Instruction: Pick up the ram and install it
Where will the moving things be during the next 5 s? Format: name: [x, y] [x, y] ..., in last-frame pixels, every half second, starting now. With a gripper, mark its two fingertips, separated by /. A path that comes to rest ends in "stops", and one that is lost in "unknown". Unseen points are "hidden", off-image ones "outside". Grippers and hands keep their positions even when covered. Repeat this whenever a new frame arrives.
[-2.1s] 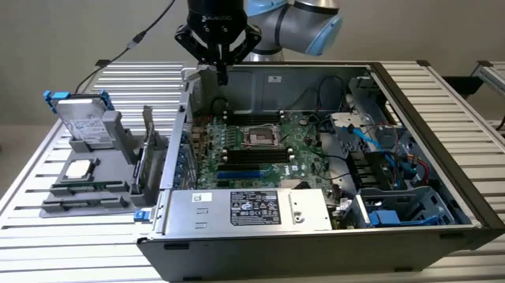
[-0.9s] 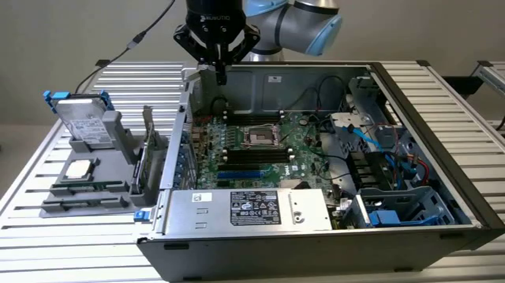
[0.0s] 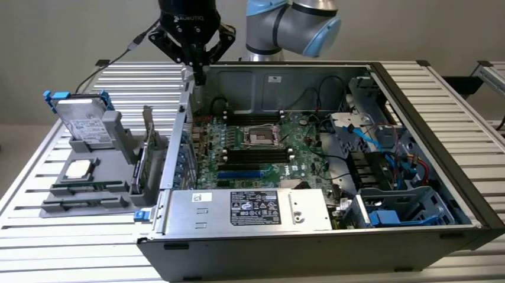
gripper: [201, 82]/[201, 82] [188, 82]/[188, 82] [175, 84]/[175, 84] [162, 85]/[161, 85] [149, 86]/[148, 86] [136, 87]/[136, 87] [125, 87]/[125, 87] [118, 89]/[118, 89] [111, 90]/[111, 90] [105, 92]/[105, 92] [98, 95]/[98, 95]

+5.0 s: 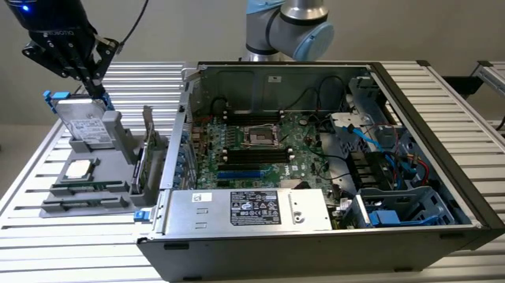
gripper: [98, 95]/[98, 95] [92, 98]/[92, 98] [86, 101]/[86, 101] [80, 104]/[80, 104] [74, 108]/[74, 108] [68, 112]/[68, 112] [63, 117]/[63, 117] [61, 119]/[61, 119] stops

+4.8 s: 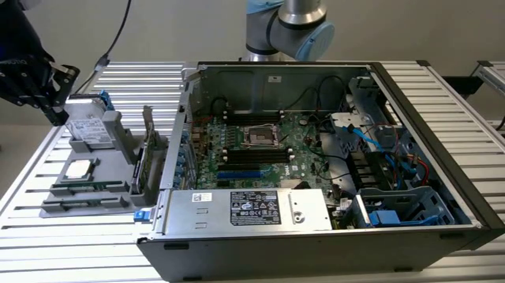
gripper: [61, 120]/[61, 120] [60, 122]/[60, 122] [60, 123]/[60, 123] [61, 125]/[61, 125] [62, 127]/[62, 127] [63, 129]/[63, 129] [64, 132]/[64, 132] [65, 134]/[65, 134] [66, 137]/[66, 137] [67, 139]/[67, 139] [68, 141]/[68, 141]

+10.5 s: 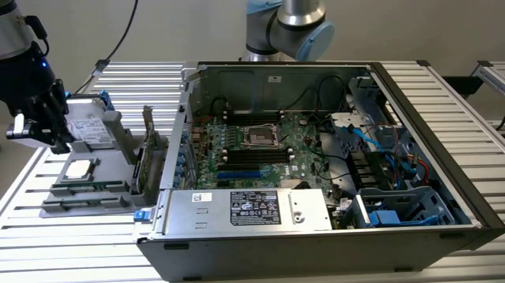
gripper: [66, 142]/[62, 151] [65, 150]/[61, 160] [64, 160]/[60, 170] [66, 165]/[62, 175] [68, 169]/[64, 179] [71, 172]/[68, 182] [74, 175]/[71, 185] [77, 178]/[73, 188] [80, 181]/[76, 191] [83, 185]/[80, 195] [85, 189]/[82, 199]

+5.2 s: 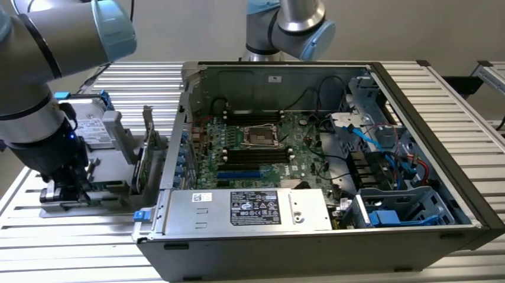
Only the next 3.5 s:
gripper: [85, 191]/[82, 201] [87, 194]/[84, 203] [89, 196]/[87, 206] [91, 198]/[88, 208] [91, 198]/[88, 208] [91, 199]/[88, 209] [91, 201]/[89, 206] [90, 203]/[90, 204]

